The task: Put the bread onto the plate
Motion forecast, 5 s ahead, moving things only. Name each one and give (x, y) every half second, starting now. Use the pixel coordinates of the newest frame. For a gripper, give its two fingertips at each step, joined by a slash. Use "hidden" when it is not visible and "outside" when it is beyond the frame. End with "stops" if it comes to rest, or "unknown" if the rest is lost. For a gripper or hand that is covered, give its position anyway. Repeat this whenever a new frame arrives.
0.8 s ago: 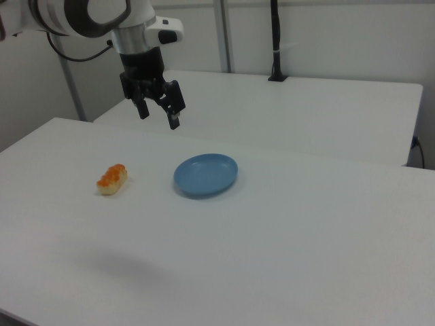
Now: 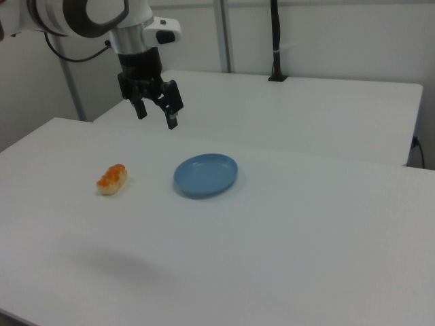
orange-topped bread: (112, 179) (112, 179) (112, 179) (112, 179) (112, 179) (112, 179) (113, 178) (132, 171) (161, 163) (188, 156) (203, 166)
gripper: (172, 127)/(144, 118) (168, 128)/(140, 120) (162, 138)/(133, 131) (135, 140)/(111, 133) (112, 162)/(89, 155) (112, 173)/(91, 168) (118, 180)/(101, 176) (128, 166)/(122, 164) (168, 151)/(162, 149) (191, 157)/(183, 156) (206, 167)/(198, 166)

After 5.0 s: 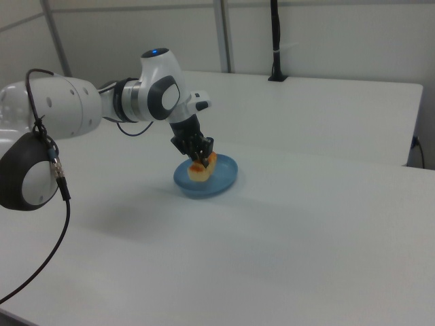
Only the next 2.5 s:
orange-topped bread: (203, 166) (205, 169) (207, 173) (209, 176) stops
gripper: (205, 167)/(198, 166) (217, 175)/(198, 173) (217, 155)/(195, 150) (197, 126)/(176, 118) (169, 122)/(148, 113) (170, 124)/(141, 119)

